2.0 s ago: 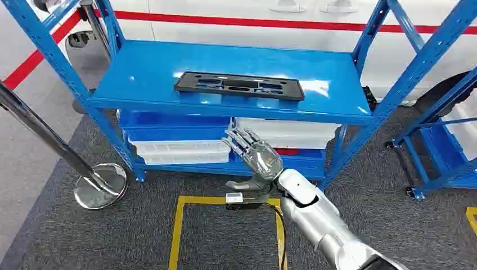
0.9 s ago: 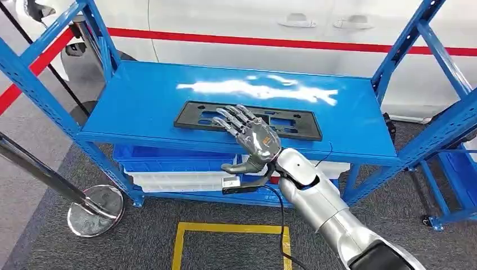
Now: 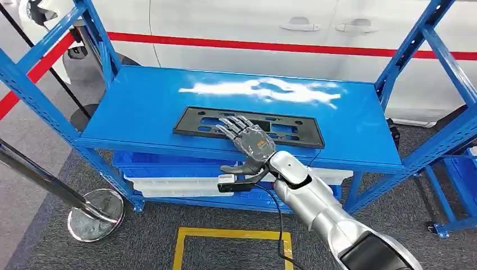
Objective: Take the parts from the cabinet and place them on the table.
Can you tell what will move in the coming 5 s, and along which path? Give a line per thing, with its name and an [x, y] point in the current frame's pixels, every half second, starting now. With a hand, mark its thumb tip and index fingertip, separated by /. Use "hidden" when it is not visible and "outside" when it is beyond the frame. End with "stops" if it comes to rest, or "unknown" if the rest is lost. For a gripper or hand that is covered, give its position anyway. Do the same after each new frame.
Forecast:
black license plate holder: [249, 127] [244, 128] [248, 129] [244, 129] [241, 131] [210, 106] [205, 59] [222, 98] [225, 105] [226, 103] [229, 100]
right robot hand: [221, 168]/[216, 126] [227, 160]/[221, 119] [242, 148]/[224, 112] [244, 146]/[227, 123] [242, 142]/[230, 131] [217, 118]/[216, 100] [222, 83]/[233, 66] [236, 138]/[250, 123] [239, 147]/[253, 134] [240, 144]/[255, 131] [243, 142]/[257, 129]

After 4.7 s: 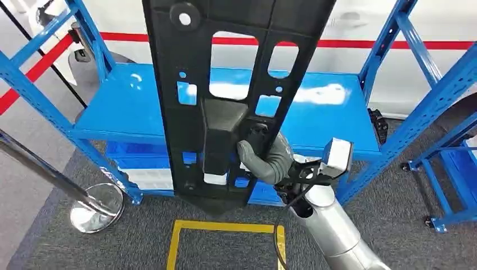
black license plate holder: [227, 101] [231, 100] [234, 98] [231, 105] [230, 107] [230, 108] [232, 108] [235, 106] [238, 104] [239, 106] [235, 109]
right robot hand: [241, 142]/[256, 130] [244, 141]/[258, 128] [246, 140]/[260, 127] [244, 145]/[259, 132] [243, 146]/[259, 134] [243, 147]/[259, 135] [245, 146]/[261, 134] [248, 145]/[264, 132] [251, 143]/[266, 131] [253, 145]/[268, 133] [250, 149]/[265, 136]

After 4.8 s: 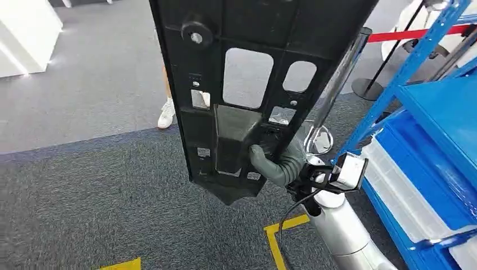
black license plate holder: [240, 108] [228, 111] [216, 114] [222, 112] [233, 109] [248, 110] [251, 104] [254, 101] [255, 100] stops
right robot hand: [254, 148]/[269, 135] [244, 151]/[259, 137] [234, 154]/[249, 139] [237, 152]/[253, 138] [245, 148]/[260, 136] [257, 148]/[273, 136] [260, 141]/[276, 130] [262, 138]/[278, 127] stops

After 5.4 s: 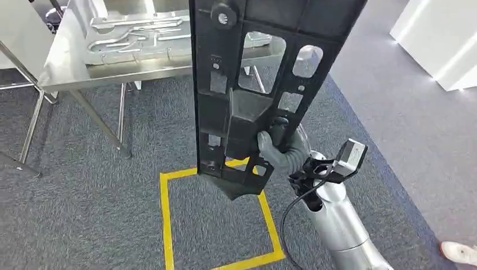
black license plate holder: [253, 95] [254, 99] [258, 103] [256, 103] [253, 13] hidden hidden [292, 48] [272, 113] [263, 117] [274, 110]
right robot hand: [262, 134]/[277, 122] [262, 137]/[277, 125] [266, 140]/[281, 129] [264, 142]/[279, 131] [273, 51]/[289, 34] outside outside [289, 60]/[279, 41] [273, 120]/[261, 96] [279, 119]/[263, 83] [320, 66]/[312, 26]

